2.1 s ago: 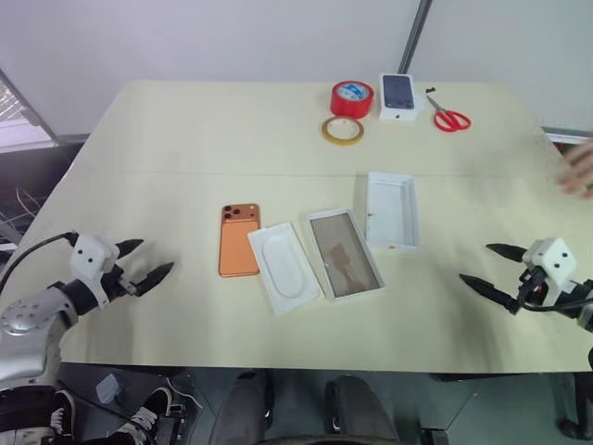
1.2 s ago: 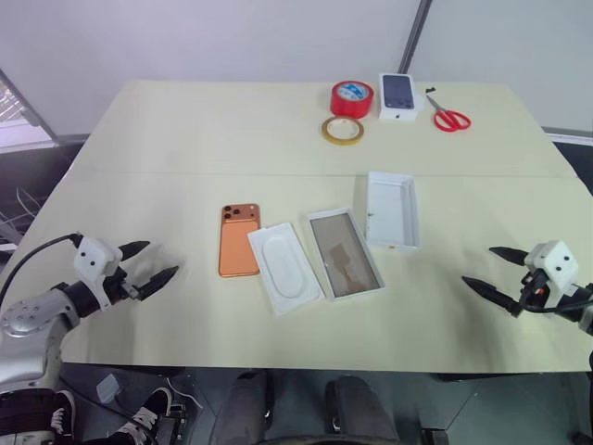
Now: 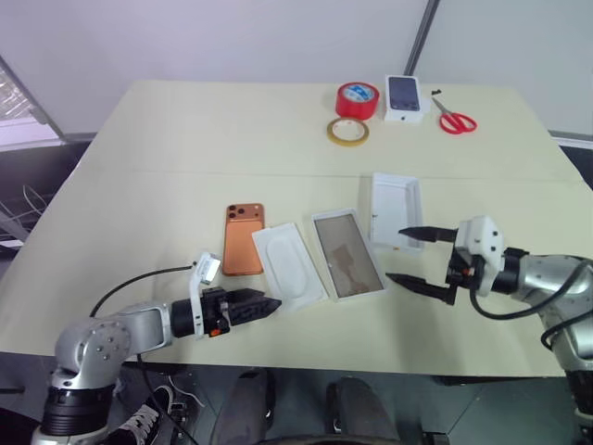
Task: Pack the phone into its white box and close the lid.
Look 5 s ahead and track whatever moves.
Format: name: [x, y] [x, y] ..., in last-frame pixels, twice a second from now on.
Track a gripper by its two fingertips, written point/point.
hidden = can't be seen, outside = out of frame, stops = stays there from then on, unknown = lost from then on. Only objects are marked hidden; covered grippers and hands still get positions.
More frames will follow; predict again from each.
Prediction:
white insert tray: [289, 267] [296, 267] [305, 254] [282, 234] [279, 218] [290, 208] [305, 217] [320, 227] [327, 230] stops
white box base with brown interior: [350, 255] [350, 255] [350, 255] [350, 255] [356, 241] [334, 234] [329, 238] [328, 238] stops
left gripper: [266, 293]/[283, 302] [297, 286]/[303, 287] [294, 288]/[297, 289] [272, 269]/[275, 268] [273, 255]/[276, 253] [281, 245]/[284, 243] [293, 246]/[296, 245] [304, 243]/[308, 242] [288, 224]/[297, 227] [239, 210]/[263, 231] [233, 206]/[259, 223]
right gripper: [397, 232]/[385, 273] [391, 235]/[378, 276] [390, 233]/[377, 275] [361, 269]/[359, 319] [355, 283]/[353, 289] [341, 253]/[337, 272] [358, 239]/[352, 266] [372, 227]/[364, 249] [345, 220]/[343, 222] [327, 243]/[327, 245] [315, 228]/[314, 230]

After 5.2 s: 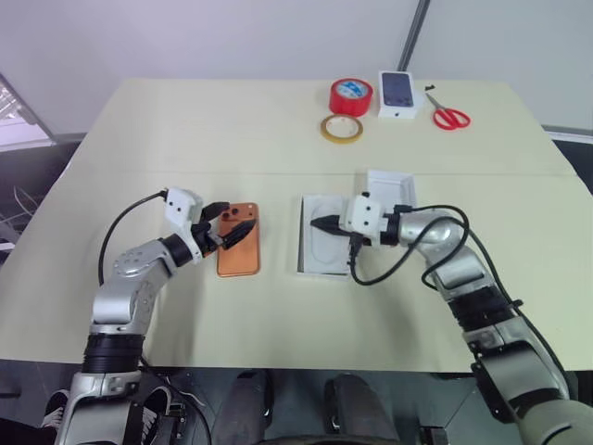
orange phone: [239, 239] [239, 239] [239, 239] [239, 239] [239, 239] [240, 237] [241, 239] [238, 235] [233, 222] [236, 217] [244, 215]
white insert tray: [326, 234] [316, 235] [310, 235] [309, 235] [312, 235] [312, 235] [312, 235] [312, 235] [312, 235] [312, 235] [305, 237]
white box base with brown interior: [323, 238] [315, 238] [310, 237] [309, 237] [312, 237] [312, 237] [312, 237] [312, 237] [312, 237] [312, 237] [305, 239]
left gripper: [230, 204]/[257, 220] [232, 201]/[259, 218] [226, 206]/[252, 223] [223, 232]/[240, 237] [229, 248]/[238, 244] [251, 244]/[260, 240] [252, 246]/[259, 243] [245, 245]/[249, 243] [245, 235]/[247, 233] [246, 231]/[250, 229] [253, 229]/[257, 227]
right gripper: [310, 222]/[309, 223] [293, 234]/[293, 236] [296, 227]/[296, 229] [278, 229]/[278, 232] [264, 235]/[264, 237] [263, 235]/[263, 238] [262, 235]/[262, 239] [261, 225]/[259, 240] [301, 258]/[302, 287] [305, 269]/[306, 291] [303, 274]/[303, 279]

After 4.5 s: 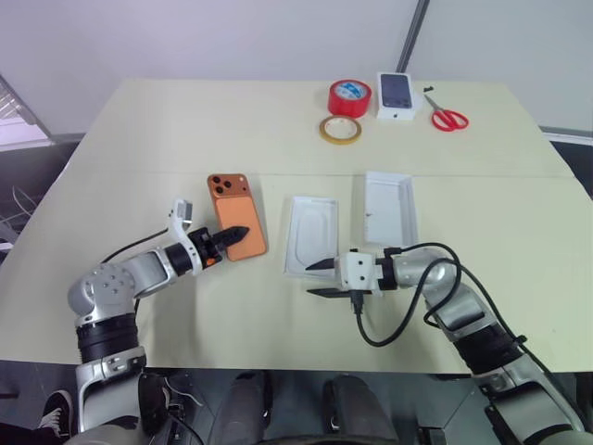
orange phone: [236, 217] [244, 215] [261, 215] [273, 226] [277, 235] [277, 236] [304, 236] [349, 234] [368, 234] [371, 234] [373, 235]
white insert tray: [312, 235] [305, 237] [286, 237] [278, 236] [278, 236] [278, 236] [305, 236] [349, 235] [368, 235] [372, 235] [374, 235]
white box base with brown interior: [312, 237] [305, 239] [286, 238] [278, 237] [278, 237] [278, 237] [305, 237] [349, 236] [368, 236] [372, 236] [374, 236]
white box lid with orange phone picture: [390, 210] [390, 210] [390, 210] [390, 210] [390, 210] [390, 210] [401, 211] [420, 214] [436, 222] [454, 239] [466, 249]
left gripper: [246, 231]/[250, 229] [253, 229]/[257, 227] [269, 230]/[273, 228] [279, 231]/[285, 228] [268, 223]/[276, 220] [249, 229]/[254, 228] [274, 234]/[277, 236] [321, 232]/[323, 233] [339, 228]/[341, 229] [342, 226]/[345, 227] [336, 222]/[339, 223]
right gripper: [305, 269]/[306, 291] [303, 274]/[303, 279] [288, 259]/[286, 282] [302, 240]/[297, 268] [316, 224]/[308, 250] [317, 220]/[313, 231] [336, 216]/[335, 218] [372, 219]/[371, 221] [391, 229]/[390, 231] [399, 244]/[397, 246] [406, 252]/[404, 254]

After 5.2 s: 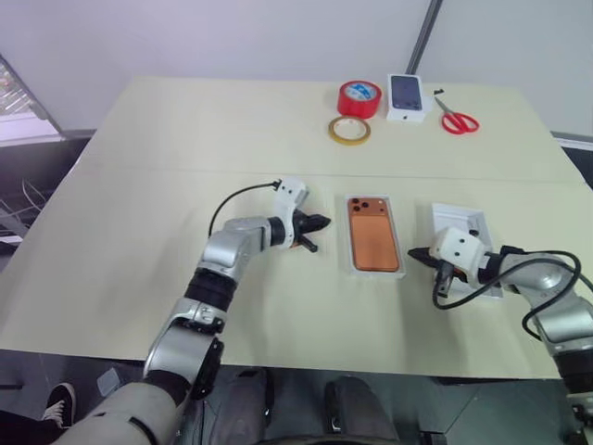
white box lid with orange phone picture: [467, 249] [476, 252] [479, 253] [475, 251] [468, 249] [436, 224] [351, 166] [322, 216] [337, 218] [342, 220] [347, 222]
left gripper: [328, 219]/[332, 221] [292, 213]/[302, 230] [261, 219]/[270, 260] [259, 225]/[266, 268] [256, 227]/[266, 268] [256, 221]/[268, 260] [262, 212]/[275, 246] [284, 208]/[294, 226] [305, 214]/[308, 216] stops
right gripper: [409, 250]/[407, 253] [431, 235]/[423, 245] [451, 252]/[438, 251] [437, 263]/[427, 262] [441, 262]/[437, 261] [420, 239]/[416, 238] [344, 178]/[340, 175] [320, 225]/[316, 223] [339, 214]/[334, 211] [364, 207]/[360, 206] [389, 200]/[386, 201]

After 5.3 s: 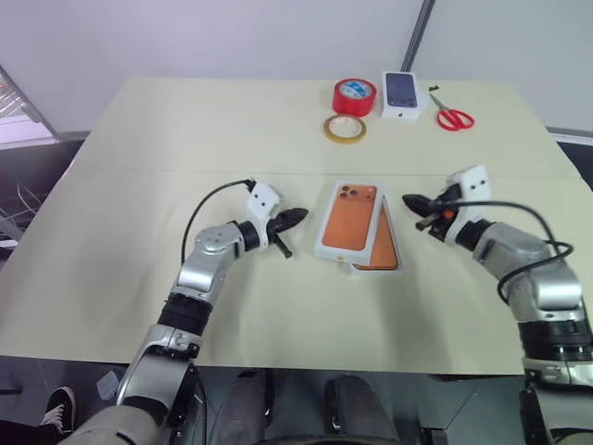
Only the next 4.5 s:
white box lid with orange phone picture: [349, 222] [353, 222] [358, 222] [367, 224] [372, 228] [376, 232] [377, 232] [378, 233] [375, 234] [371, 234]
left gripper: [306, 210]/[309, 211] [314, 209]/[317, 211] [328, 216]/[331, 218] [336, 219]/[339, 221] [340, 224]/[343, 226] [344, 229]/[347, 231] [346, 205]/[350, 207] [363, 175]/[367, 177] [360, 199]/[371, 211] [340, 200]/[360, 224]
right gripper: [404, 196]/[401, 197] [392, 206]/[389, 208] [390, 206]/[387, 208] [394, 209]/[392, 211] [399, 218]/[396, 220] [403, 226]/[400, 228] [416, 213]/[414, 215] [423, 199]/[421, 202] [404, 215]/[390, 227] [397, 218]/[372, 240]

